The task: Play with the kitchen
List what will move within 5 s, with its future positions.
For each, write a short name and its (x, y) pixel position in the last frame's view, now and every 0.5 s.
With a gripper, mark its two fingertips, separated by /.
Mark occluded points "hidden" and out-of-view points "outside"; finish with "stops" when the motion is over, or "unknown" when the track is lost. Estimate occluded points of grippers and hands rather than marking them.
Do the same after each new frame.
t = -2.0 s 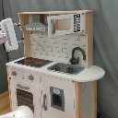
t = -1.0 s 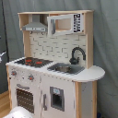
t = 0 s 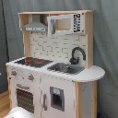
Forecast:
white robot gripper: (0, 60)/(1, 74) (0, 65)/(2, 78) (0, 70)/(5, 82) (3, 71)/(10, 81) (6, 70)/(13, 80) (7, 70)/(13, 80) (7, 70)/(13, 80) (8, 69)/(13, 80) (10, 69)/(14, 79) (13, 69)/(16, 78) (13, 69)/(16, 78)

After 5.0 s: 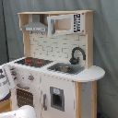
white robot gripper: (13, 69)/(16, 78) (13, 70)/(16, 77) (12, 71)/(16, 75) (12, 71)/(16, 75) (11, 71)/(16, 74) (11, 72)/(16, 74) (11, 72)/(16, 74) (10, 72)/(16, 74) (9, 72)/(16, 74) (7, 72)/(15, 74) (4, 72)/(13, 75)

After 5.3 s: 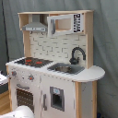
white robot gripper: (1, 72)/(11, 75) (1, 65)/(9, 71) (0, 59)/(8, 67) (0, 55)/(6, 64) outside outside outside (0, 29)/(4, 45) (1, 27)/(5, 45) (3, 26)/(8, 44) (5, 24)/(9, 42)

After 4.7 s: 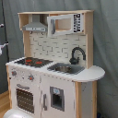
white robot gripper: (4, 25)/(8, 43) (8, 24)/(12, 42) (16, 24)/(19, 42) (17, 24)/(20, 41) (21, 24)/(23, 37) (27, 23)/(28, 31) (34, 23)/(34, 26) (40, 23)/(40, 24) (46, 22)/(46, 23) (52, 21)/(52, 23) (58, 22)/(58, 23)

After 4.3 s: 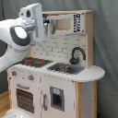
white toy microwave door: (65, 25) (65, 25) (65, 25) (65, 25) (65, 25) (65, 25) (64, 24) (64, 23) (65, 23) (65, 23) (66, 22)
white robot gripper: (49, 21)/(49, 22) (56, 21)/(56, 23) (63, 22)/(63, 24) (67, 23)/(67, 24) (65, 24)/(65, 25) (64, 25)/(64, 26) (56, 25)/(56, 26) (53, 25)/(53, 26) (53, 24)/(53, 25) (54, 23)/(54, 25) (55, 23)/(55, 25)

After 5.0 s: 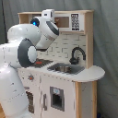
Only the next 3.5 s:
white robot gripper: (55, 23)/(55, 25) (55, 21)/(55, 24) (54, 19)/(54, 23) (53, 18)/(53, 23) (52, 14)/(52, 28) (49, 15)/(50, 29) (48, 15)/(49, 29) (47, 15)/(49, 29)

